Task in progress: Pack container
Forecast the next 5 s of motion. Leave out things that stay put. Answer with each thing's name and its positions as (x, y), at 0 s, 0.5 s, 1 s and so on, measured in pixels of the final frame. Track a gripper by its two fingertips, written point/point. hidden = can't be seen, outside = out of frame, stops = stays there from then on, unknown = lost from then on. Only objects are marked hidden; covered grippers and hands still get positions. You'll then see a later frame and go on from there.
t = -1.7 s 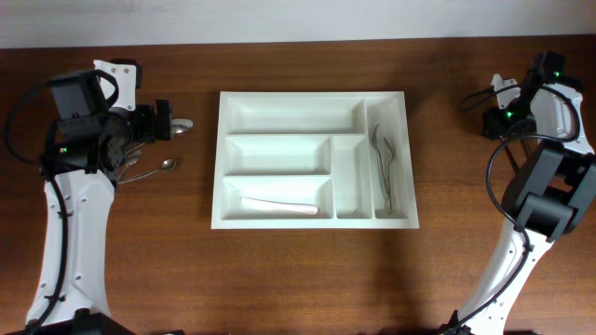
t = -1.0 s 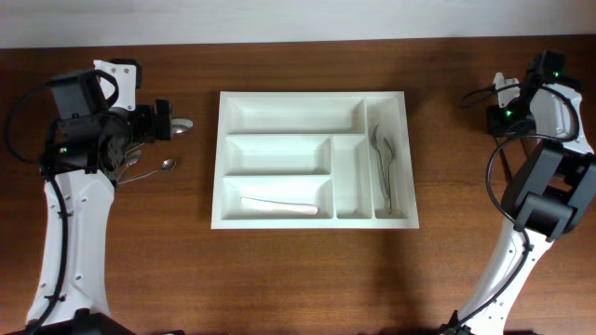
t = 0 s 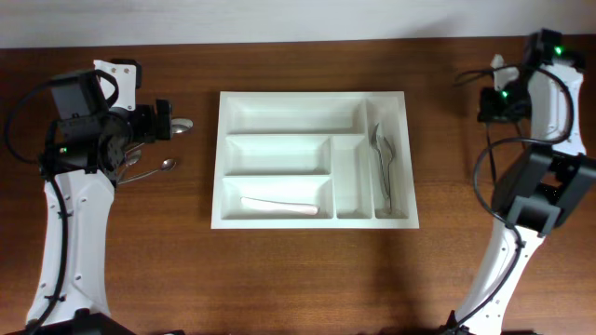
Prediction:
metal fork: (490, 143) (453, 146) (417, 149) (386, 153) (379, 159) stops
robot's right gripper: (479, 117)/(486, 118) (415, 91)/(422, 91) (380, 97)/(387, 97) (378, 128)/(387, 129) (374, 124)/(392, 122) (487, 71)/(527, 71) (575, 98)/outside (531, 125)/(563, 124) (516, 133)/(545, 131) (519, 132)/(539, 131) (519, 137)/(528, 137)

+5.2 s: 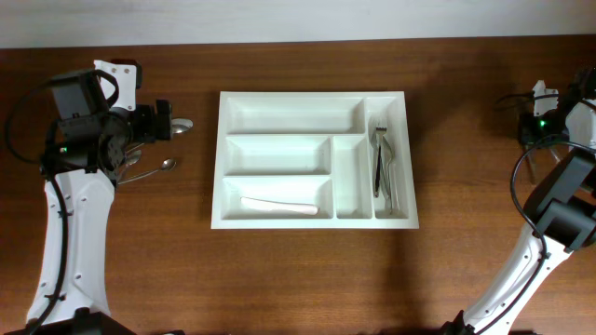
metal tongs: (536, 140) (532, 143) (436, 121) (340, 98) (315, 107) (309, 117) (305, 118) (303, 120) stops
robot's left gripper: (120, 105)/(170, 108) (120, 105)/(170, 108) (120, 105)/(170, 108) (120, 105)/(170, 108) (120, 105)/(170, 108) (120, 105)/(170, 108) (120, 105)/(170, 108) (120, 105)/(170, 108) (120, 105)/(170, 108) (120, 105)/(170, 108) (148, 126)/(192, 127)
robot's right gripper: (522, 137)/(523, 137) (521, 140)/(521, 140) (472, 56)/(472, 56) (325, 89)/(325, 89) (310, 116)/(310, 116) (302, 116)/(302, 116) (299, 124)/(299, 124) (296, 131)/(299, 115) (304, 93)/(319, 72) (467, 40)/(502, 38) (542, 68)/(585, 82)

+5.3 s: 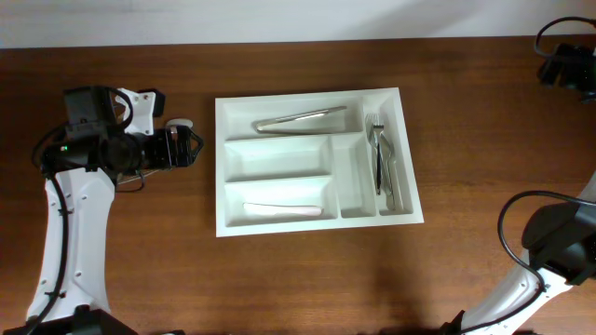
large metal spoon: (158, 137) (158, 137) (158, 137) (158, 137) (158, 137) (158, 137) (159, 138) (161, 139) (162, 140) (166, 142) (169, 143)
robot's left gripper: (161, 145)/(202, 142) (127, 131)/(172, 133) (113, 88)/(143, 107) (157, 102)/(175, 129) (159, 114)/(175, 139) (162, 122)/(172, 137) (167, 126)/(178, 144) (167, 130)/(178, 149) (170, 130)/(177, 142) (174, 134)/(181, 147) (177, 137)/(180, 144)

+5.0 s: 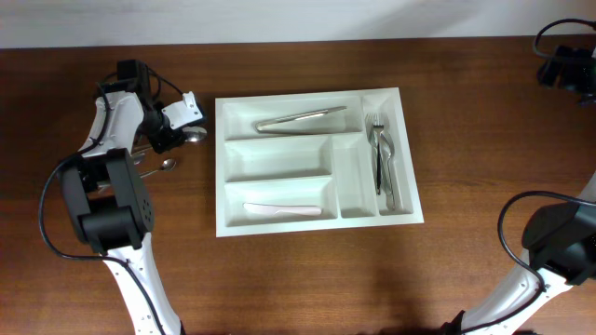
large metal spoon: (169, 142) (171, 141) (169, 134) (167, 128) (197, 119) (229, 114) (260, 139) (278, 157) (274, 161) stops
robot's left gripper: (176, 137)/(180, 144) (178, 139)/(179, 140) (175, 130)/(176, 131) (173, 123)/(173, 123) (180, 104)/(180, 105) (243, 114)/(244, 114) (292, 141)/(292, 142) (286, 158)/(286, 158) (280, 146)/(283, 163) (257, 79)/(279, 121) (96, 90)/(139, 110)

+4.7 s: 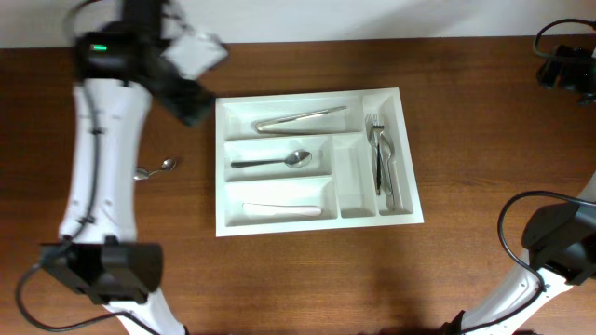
large metal spoon: hidden (110, 132) (110, 132) (110, 132) (110, 132) (110, 132) (110, 132) (115, 136) (121, 140) (126, 141) (130, 122)
robot's left gripper: (174, 73)/(210, 108) (84, 110)/(122, 124) (94, 112)/(128, 127) (102, 120)/(131, 134) (96, 122)/(131, 136) (93, 126)/(123, 138) (107, 126)/(126, 137) (116, 128)/(126, 134) (125, 136)/(125, 136) (134, 139)/(134, 139) (130, 120)/(130, 121)

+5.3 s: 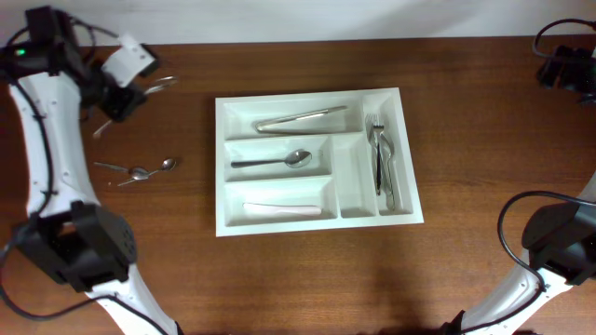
large metal spoon: (135, 102) (241, 114) (280, 139) (277, 153) (276, 155) stops
robot's left gripper: (148, 98)/(149, 99) (270, 113)/(270, 113) (291, 145)/(291, 145) (287, 144)/(292, 158) (236, 108)/(254, 133) (130, 151)/(154, 165) (105, 154)/(123, 174) (115, 163)/(129, 181) (115, 156)/(127, 173) (123, 156)/(139, 180) (124, 160)/(130, 180)

